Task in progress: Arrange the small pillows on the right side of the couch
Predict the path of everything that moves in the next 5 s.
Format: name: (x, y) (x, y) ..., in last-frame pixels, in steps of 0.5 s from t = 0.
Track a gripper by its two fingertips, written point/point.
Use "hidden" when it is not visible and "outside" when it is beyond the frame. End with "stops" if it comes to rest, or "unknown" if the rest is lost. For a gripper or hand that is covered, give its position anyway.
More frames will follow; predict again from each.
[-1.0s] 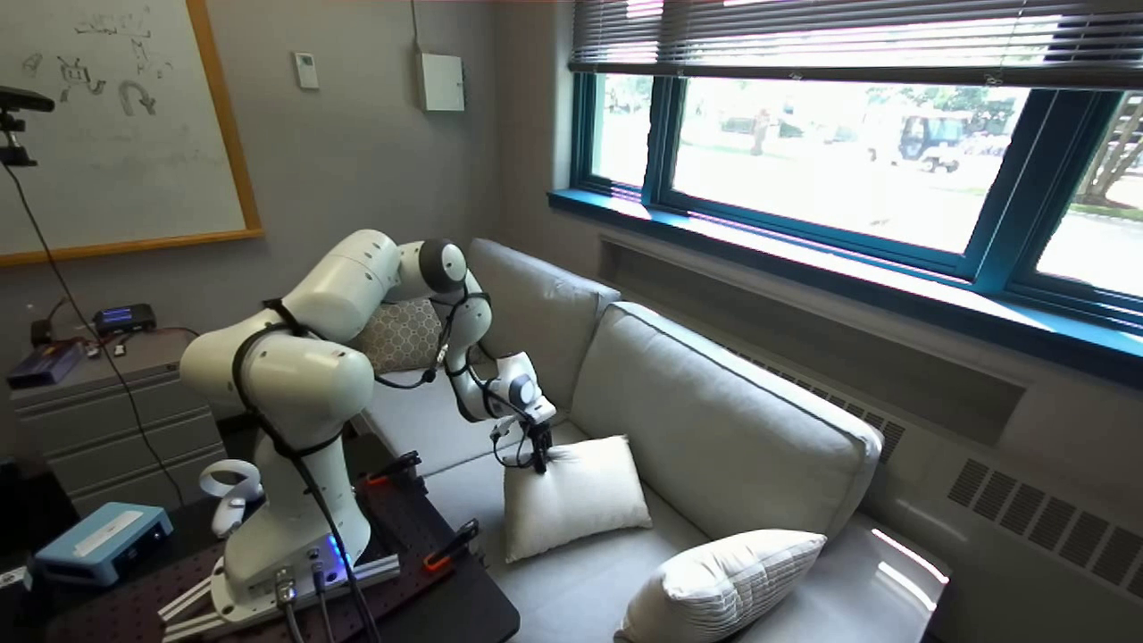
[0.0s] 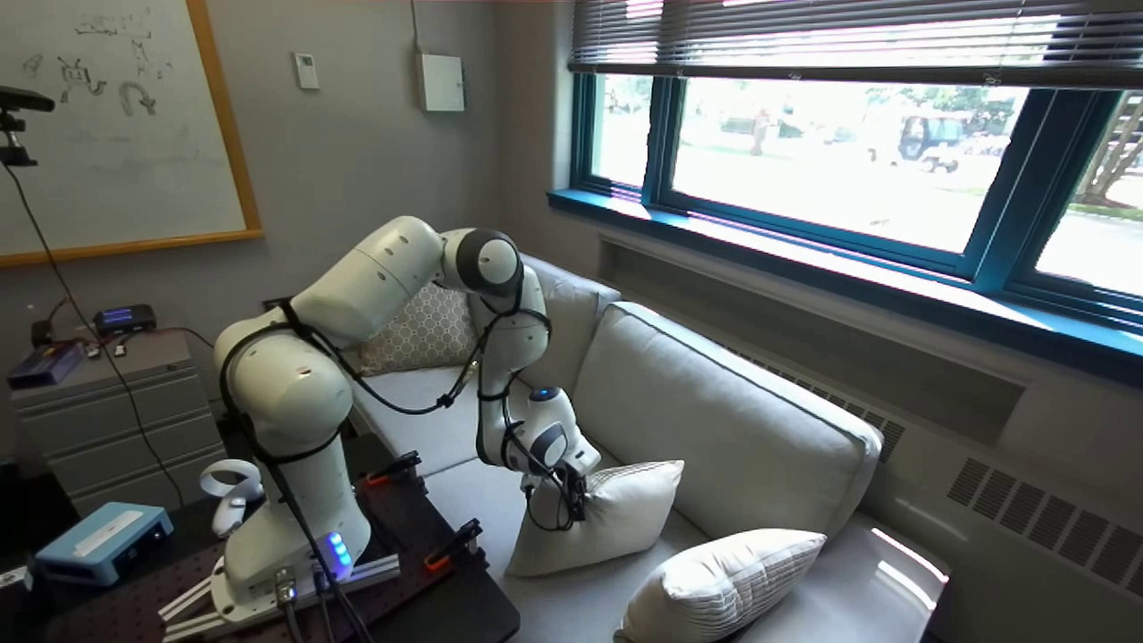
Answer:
cream pillow with striped face: (597, 516) (603, 536) (609, 547) (612, 548) (614, 556) (616, 566) (614, 569) stops
gripper: (585, 508)/(585, 506) (600, 571)/(601, 570) (601, 561)/(602, 560) (604, 549)/(604, 548) (611, 573)/(612, 572) (612, 579)/(613, 578) (608, 587)/(609, 587) (611, 572)/(613, 572) (609, 571)/(624, 566) (598, 566)/(628, 556) (591, 547)/(620, 531)

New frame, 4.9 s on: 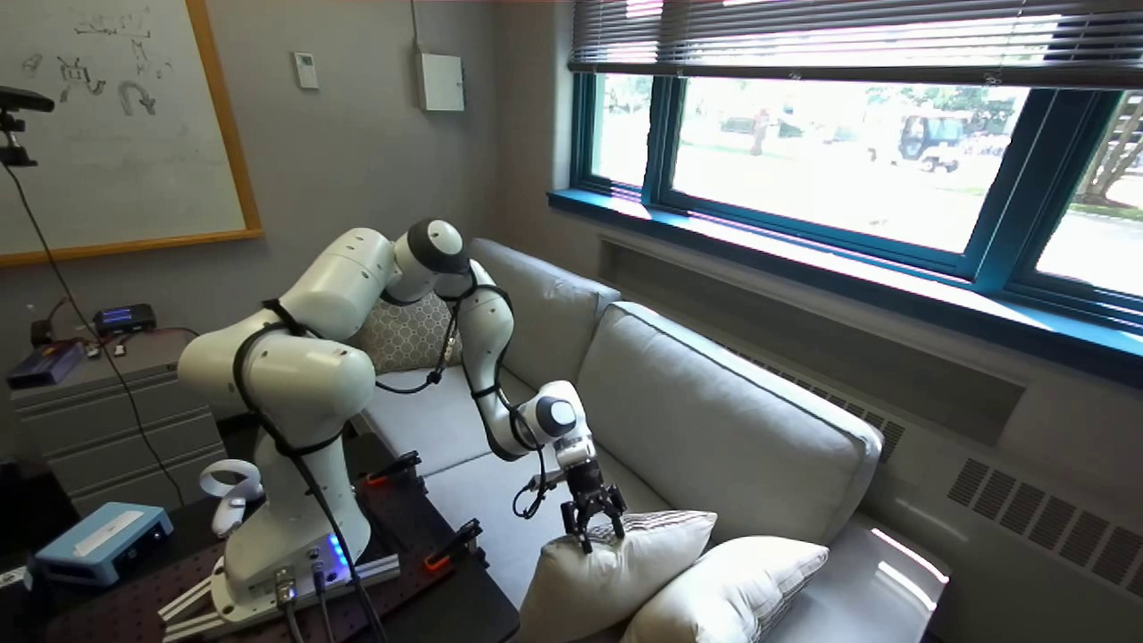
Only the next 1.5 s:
gripper: (592, 550)/(621, 536) (588, 529)/(615, 508) (593, 493)/(606, 464) (570, 431)/(572, 407)

